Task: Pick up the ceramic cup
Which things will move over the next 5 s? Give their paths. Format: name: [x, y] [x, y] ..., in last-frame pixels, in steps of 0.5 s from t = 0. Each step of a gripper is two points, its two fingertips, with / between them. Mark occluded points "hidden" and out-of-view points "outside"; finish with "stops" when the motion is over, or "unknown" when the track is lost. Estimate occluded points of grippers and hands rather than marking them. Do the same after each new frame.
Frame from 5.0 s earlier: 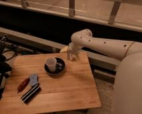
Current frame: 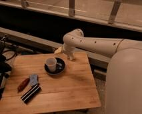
robot's right gripper: [56, 56]/[72, 58] [55, 56]/[71, 58] [54, 56]/[71, 58] [54, 56]/[70, 58] [53, 56]/[69, 58] [50, 58]/[67, 59] [49, 61]/[65, 62] [48, 61]/[64, 62] [48, 61]/[64, 62] [49, 63]/[64, 63] [49, 64]/[65, 65]

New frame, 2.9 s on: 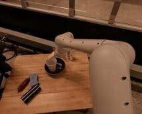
robot's right gripper: [49, 61]/[65, 62] [49, 61]/[65, 62] [48, 62]/[64, 62] [48, 62]/[64, 63] [49, 63]/[65, 64] [50, 65]/[65, 66] [52, 67]/[62, 67] [55, 65]/[58, 65] [55, 64]/[56, 64] [52, 64]/[57, 64] [50, 65]/[57, 64]

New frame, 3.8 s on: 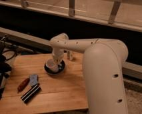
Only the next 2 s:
white ceramic cup: [52, 66] [51, 66] [50, 65] [49, 65] [47, 65]
robot's right gripper: [55, 65]/[57, 65] [54, 63]/[56, 63] [51, 64]/[58, 64] [51, 64]/[55, 64] [51, 64]/[53, 64]

